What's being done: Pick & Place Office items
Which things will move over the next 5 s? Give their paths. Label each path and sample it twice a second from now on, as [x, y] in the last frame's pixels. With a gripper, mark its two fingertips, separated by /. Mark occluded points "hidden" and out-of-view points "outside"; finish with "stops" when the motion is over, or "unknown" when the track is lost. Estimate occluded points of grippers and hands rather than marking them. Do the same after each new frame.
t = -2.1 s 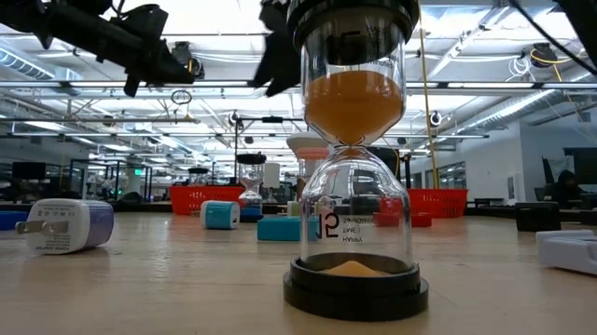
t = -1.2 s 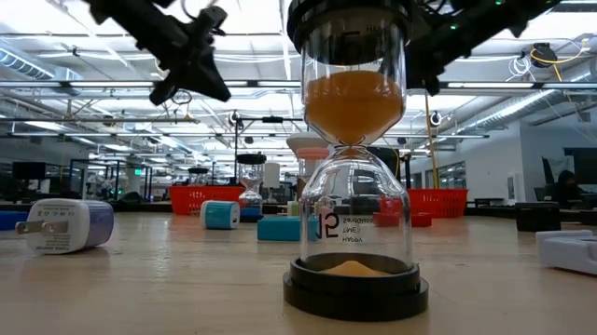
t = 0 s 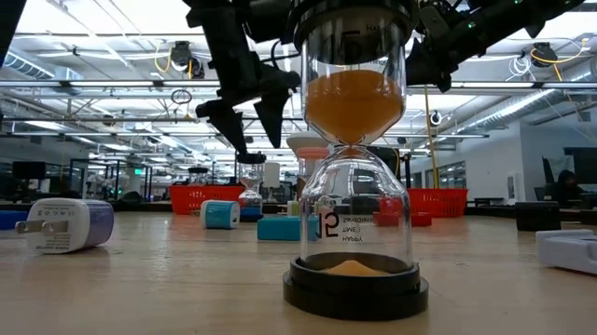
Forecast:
small hourglass with black caps and blue sand: [251, 188] [250, 187] [227, 159] [220, 157] [225, 180] [223, 190] stops
robot's left gripper: [246, 157]/[277, 151] [246, 173]/[266, 172] [219, 132]/[235, 128] [219, 150]/[235, 147] [222, 170]/[236, 170] [220, 175]/[234, 176] [219, 175]/[236, 176] [217, 159]/[238, 159] [247, 95]/[254, 91] [245, 121]/[246, 118] [253, 148]/[254, 146]

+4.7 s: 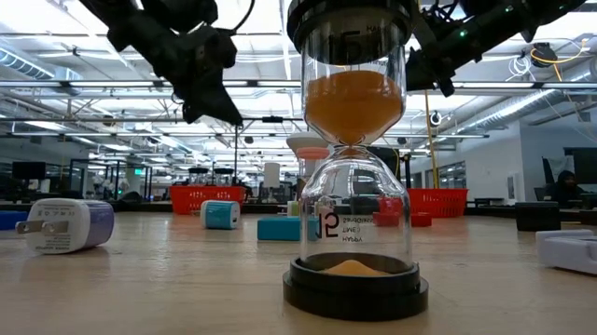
light green USB charger: [296, 211] [296, 211] [296, 211] [296, 211] [296, 211] [296, 211] [294, 204] [292, 195] [283, 189] [247, 194] [211, 198]
robot's left gripper: [242, 124]/[242, 123] [264, 162]/[269, 158] [275, 190]/[281, 191] [276, 202]/[279, 205] [280, 207]/[283, 209] [291, 205]/[293, 206] [290, 206]/[290, 206] [293, 161]/[293, 161] [262, 187]/[262, 187] [196, 183]/[196, 183] [193, 182]/[193, 181]
robot's right gripper: [387, 90]/[387, 90] [383, 83]/[383, 83] [383, 83]/[383, 83] [383, 83]/[383, 83] [383, 82]/[383, 82] [381, 78]/[381, 78] stops

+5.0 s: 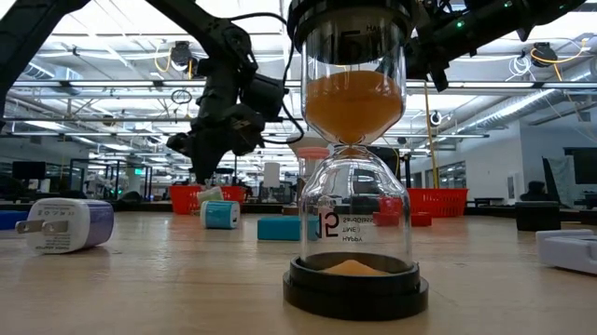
light green USB charger: [211, 198] [205, 207] [203, 210] [203, 210] [203, 210] [208, 210] [251, 209] [317, 206] [346, 206] [351, 208] [355, 210]
robot's left gripper: [193, 182]/[193, 181] [196, 183]/[198, 183] [184, 143]/[189, 138] [197, 181]/[201, 176] [197, 193]/[200, 192] [214, 203]/[216, 203] [248, 169]/[253, 166] [333, 163]/[340, 159] [358, 194]/[367, 192] [354, 189]/[369, 184] [340, 133]/[348, 128]

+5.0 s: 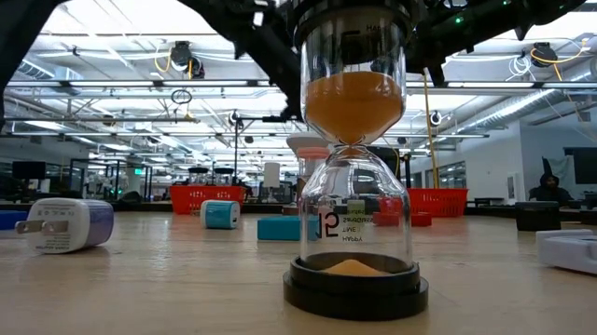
light green USB charger: [355, 210] [355, 210] [355, 210] [355, 210] [355, 210] [355, 210] [355, 210] [357, 210] [358, 210] [360, 210] [397, 171]
robot's left gripper: [340, 133]/[348, 128] [300, 115]/[301, 114] [267, 129]/[268, 128] [262, 95]/[262, 95] [260, 93]/[260, 92] [259, 98]/[259, 98] stops
robot's right gripper: [377, 69]/[377, 69] [377, 70]/[377, 70] [368, 109]/[368, 109] [375, 120]/[377, 121] [367, 152]/[387, 157] [355, 182]/[380, 186] [354, 202]/[375, 203] [354, 203]/[366, 204] [356, 204]/[373, 205] [359, 204]/[370, 205] [390, 158]/[401, 160]

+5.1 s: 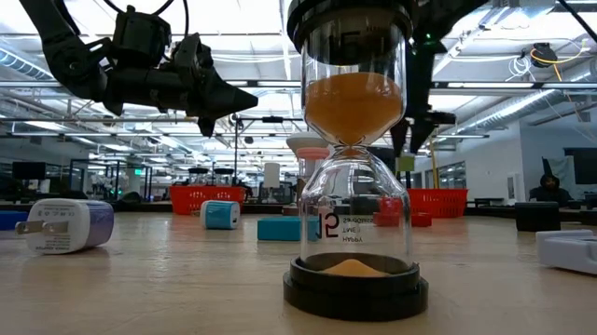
light green USB charger: [405, 163] [430, 181] hidden hidden hidden hidden hidden hidden hidden hidden hidden
robot's left gripper: [258, 100]/[258, 100] [258, 100]/[258, 100] [258, 100]/[258, 100] [258, 100]/[258, 100] [258, 100]/[258, 100] [258, 101]/[258, 100] [258, 101]/[258, 99] [259, 98]/[259, 96] [271, 95]/[271, 95] [270, 95]/[270, 95] [242, 61]/[242, 60]
robot's right gripper: [399, 157]/[410, 158] [422, 175]/[434, 175] [426, 190]/[437, 190] [426, 190]/[438, 190] [428, 197]/[442, 197] [424, 182]/[439, 183] [397, 137]/[399, 138] [376, 131]/[376, 131] [370, 122]/[370, 122] [371, 106]/[372, 107] [397, 86]/[398, 87]

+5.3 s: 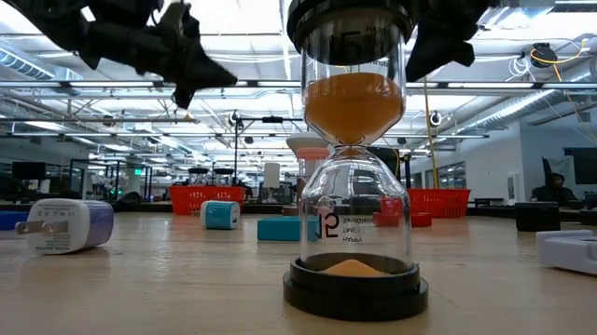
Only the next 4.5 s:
flat white power adapter: [571, 251] [571, 251] [571, 251] [571, 251] [571, 251] [570, 244] [568, 207] [583, 115] hidden hidden
robot's left gripper: [237, 81]/[237, 80] [236, 82]/[236, 81] [230, 90]/[230, 90] [228, 95]/[228, 94] [222, 106]/[222, 105] [221, 107]/[221, 106] [221, 110]/[220, 110] stops
robot's right gripper: [408, 77]/[410, 80] [423, 122]/[425, 127] [428, 120]/[437, 133] [512, 108]/[534, 122] [584, 153]/outside [589, 235]/outside [581, 242]/outside [568, 80]/[595, 94] outside outside

